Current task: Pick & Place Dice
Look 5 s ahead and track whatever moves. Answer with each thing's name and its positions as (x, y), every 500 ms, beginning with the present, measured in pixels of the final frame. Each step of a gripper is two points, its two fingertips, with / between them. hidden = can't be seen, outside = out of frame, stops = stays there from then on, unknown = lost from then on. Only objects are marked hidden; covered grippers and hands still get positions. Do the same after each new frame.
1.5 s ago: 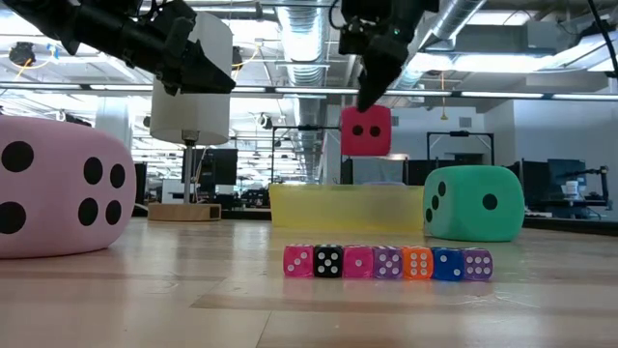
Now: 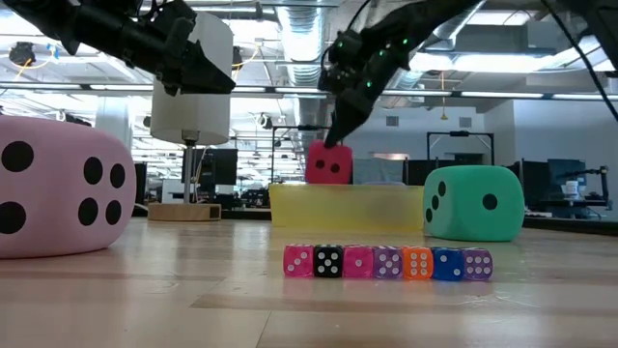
red foam die: (328, 163) (331, 171) (333, 179) (334, 184) (335, 184) (336, 185) (336, 185) (336, 185) (335, 186) (336, 186) (334, 201)
robot's left gripper: (231, 90)/(234, 86) (231, 90)/(234, 87) (244, 92)/(248, 88) (273, 119)/(279, 116) (304, 125)/(309, 125) (316, 141)/(321, 142) (323, 141)/(327, 141) (337, 148)/(342, 149) (338, 158)/(342, 159) (337, 160)/(342, 161) (336, 163)/(341, 164)
robot's right gripper: (325, 148)/(324, 150) (328, 168)/(327, 167) stops

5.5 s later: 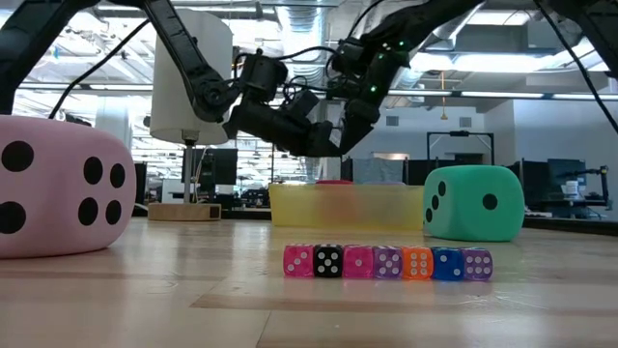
robot's left gripper: (336, 152)/(341, 152) (319, 141)/(323, 141) stops
robot's right gripper: (341, 153)/(340, 152) (355, 132)/(353, 143) (342, 124)/(344, 133) (350, 104)/(358, 108) (368, 97)/(381, 102) (396, 106)/(408, 115) (395, 131)/(408, 142) (397, 148)/(412, 154) (398, 148)/(412, 154) (399, 150)/(412, 155) (412, 164)/(413, 164)

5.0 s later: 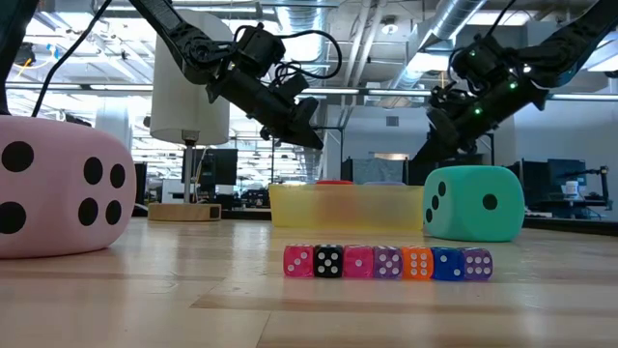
robot's left gripper: (321, 145)/(321, 145) (316, 148)/(316, 148) (310, 151)/(310, 151) (316, 162)/(316, 162) (307, 170)/(307, 170) (310, 185)/(310, 185) (313, 192)/(313, 192) (316, 191)/(316, 191) (315, 192)/(315, 192) (313, 192)/(313, 192) (310, 187)/(310, 187)
robot's right gripper: (412, 164)/(413, 164) (426, 171)/(426, 171) (427, 209)/(427, 209) (419, 194)/(419, 194) (417, 194)/(417, 194) (417, 194)/(417, 194) (409, 189)/(409, 189) (408, 189)/(408, 189) (397, 203)/(397, 203) (388, 203)/(388, 203) (389, 193)/(389, 193)

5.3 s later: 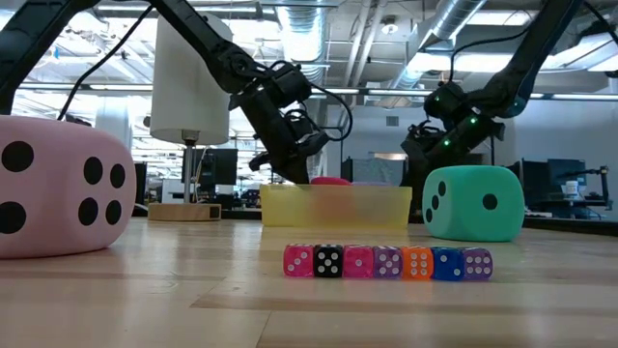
robot's left gripper: (307, 188)/(307, 188) (306, 188)/(306, 188) (307, 188)/(307, 188) (308, 187)/(308, 187) (304, 187)/(304, 187) (315, 178)/(315, 178) (315, 132)/(315, 132) (298, 110)/(298, 110) (273, 88)/(273, 88) stops
robot's right gripper: (396, 193)/(396, 193) (398, 192)/(398, 192) (393, 192)/(393, 192) (393, 192)/(393, 192) (392, 190)/(392, 190) (393, 167)/(393, 167) (404, 141)/(404, 141) (397, 136)/(397, 136) stops

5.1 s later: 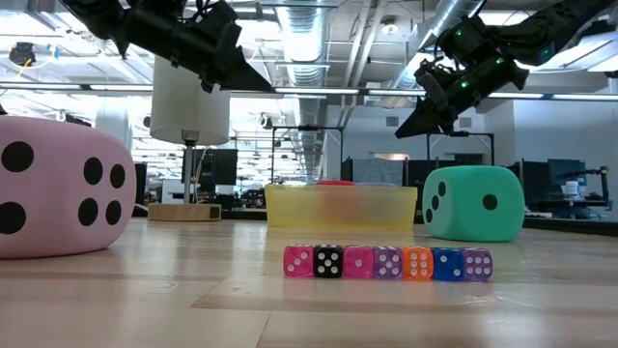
robot's right gripper: (394, 135)/(394, 135) (401, 129)/(401, 129) (434, 120)/(434, 120) (465, 122)/(464, 122) (477, 117)/(457, 127) (472, 106)/(441, 124) (467, 106)/(438, 124) (465, 103)/(436, 123) (466, 103)/(435, 123) (468, 133)/(436, 148) (474, 159)/(443, 171)

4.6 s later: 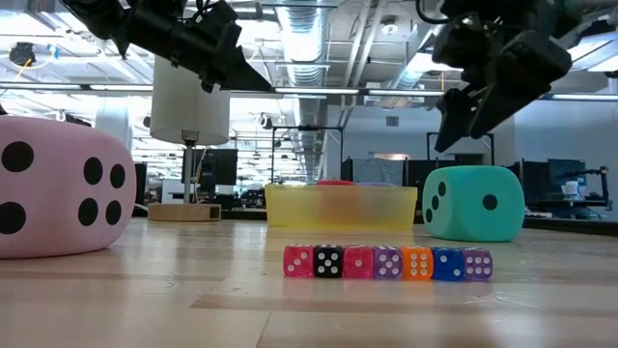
green foam die: (473, 203) (473, 203) (473, 203) (473, 203) (476, 201) (457, 179) (433, 152) (408, 125) (399, 137) (389, 149) (380, 160)
robot's left gripper: (269, 87)/(269, 87) (269, 87)/(269, 87) (269, 87)/(269, 87) (269, 87)/(269, 87) (269, 87)/(269, 87) (269, 87)/(269, 87) (269, 87)/(269, 87) (269, 87)/(269, 87) (271, 81)/(271, 81) (292, 79)/(292, 79) (327, 97)/(327, 97)
robot's right gripper: (470, 137)/(437, 151) (475, 163)/(444, 174) (477, 165)/(445, 175) (481, 192)/(447, 196) (489, 214)/(453, 214) (482, 197)/(448, 201) (425, 143)/(409, 145) (412, 138)/(395, 131) (386, 131)/(378, 124) (384, 171)/(376, 167) (379, 169)/(369, 166)

